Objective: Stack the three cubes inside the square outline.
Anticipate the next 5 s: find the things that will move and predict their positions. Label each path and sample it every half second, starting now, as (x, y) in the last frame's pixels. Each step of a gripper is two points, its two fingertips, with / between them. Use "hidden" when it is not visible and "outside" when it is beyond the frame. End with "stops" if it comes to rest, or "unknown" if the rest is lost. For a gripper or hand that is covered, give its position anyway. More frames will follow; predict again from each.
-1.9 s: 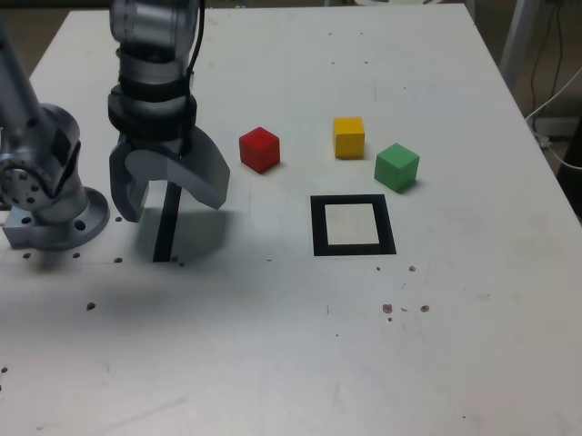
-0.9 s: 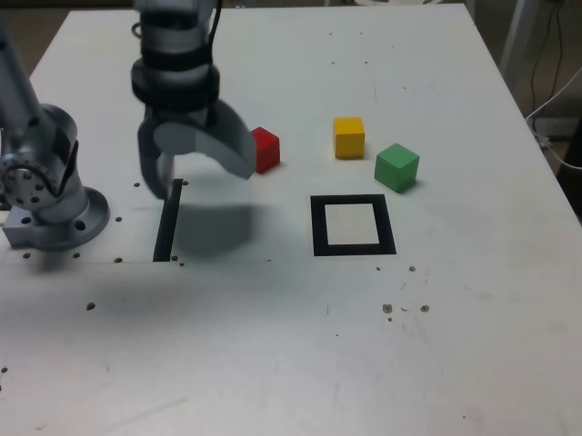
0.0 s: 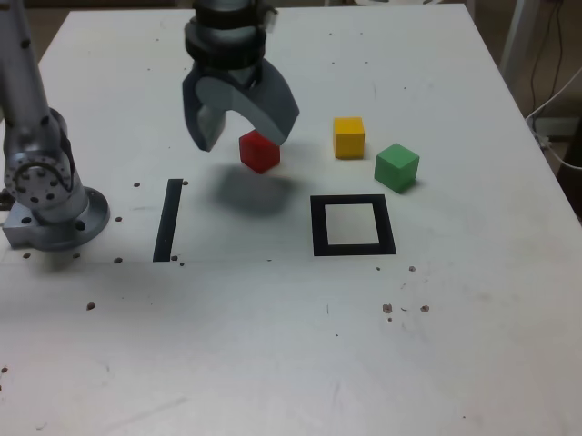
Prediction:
red cube: (260, 150) (260, 150) (260, 150) (261, 151) (266, 152) (270, 152) (296, 173) (318, 191) (332, 205) (346, 218) (347, 218)
gripper: (287, 162)/(217, 142) (286, 160)/(225, 137) (280, 168)/(235, 150) (264, 172)/(246, 164) (265, 178)/(252, 173) (269, 175)/(255, 171) (298, 201)/(282, 199) (329, 225)/(313, 222) (345, 239)/(330, 236) (387, 253)/(326, 239) (398, 251)/(321, 234)

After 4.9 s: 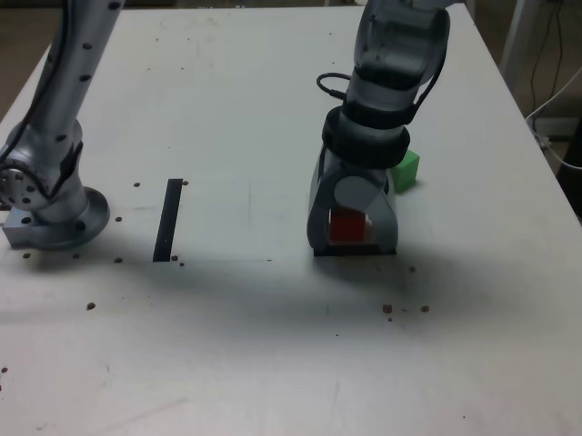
yellow cube: hidden (349, 138) (349, 138) (349, 138) (346, 138) (336, 138) (335, 127) (343, 151) (349, 173) (350, 185) (351, 192)
gripper: (401, 253)/(324, 236) (364, 164)/(285, 155) (369, 130)/(299, 122) (370, 154)/(321, 146) (339, 149)/(322, 146) (338, 149)/(322, 146) (337, 139)/(321, 136) (350, 167)/(332, 164) (353, 185)/(334, 182) (352, 199)/(334, 195) (376, 209)/(334, 201)

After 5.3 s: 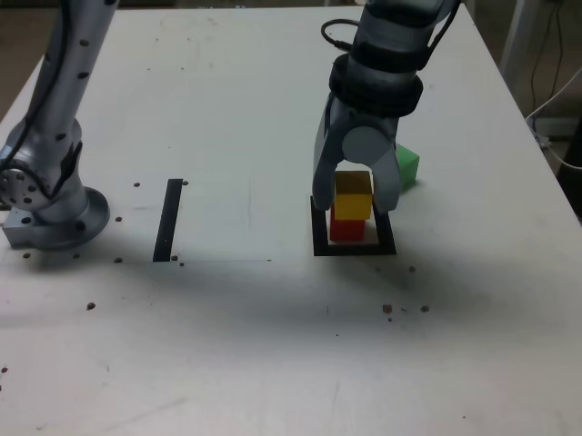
green cube: (397, 168) (397, 168) (397, 168) (397, 168) (397, 168) (397, 168) (396, 168) (396, 164) (401, 140) (371, 104) (337, 126)
gripper: (409, 214)/(329, 197) (402, 195)/(322, 177) (417, 154)/(339, 137) (422, 157)/(347, 133) (435, 181)/(367, 148) (430, 192)/(377, 163) (398, 186)/(381, 177) (398, 188)/(382, 179) (403, 163)/(387, 156) (377, 126)/(358, 121) (337, 148)/(318, 144)

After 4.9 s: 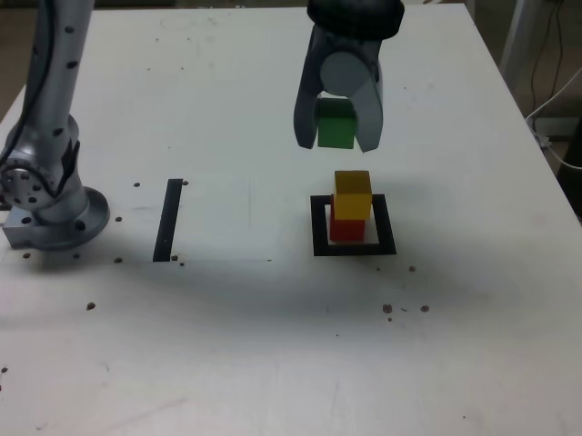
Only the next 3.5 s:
green cube: (336, 123) (338, 139) (352, 160) (360, 167) stops
gripper: (341, 147)/(322, 142) (342, 163)/(322, 159) (356, 184)/(337, 179) (412, 202)/(337, 183) (419, 202)/(334, 180) (377, 140)/(289, 125) (279, 139)/(193, 124) (231, 186)/(151, 173)

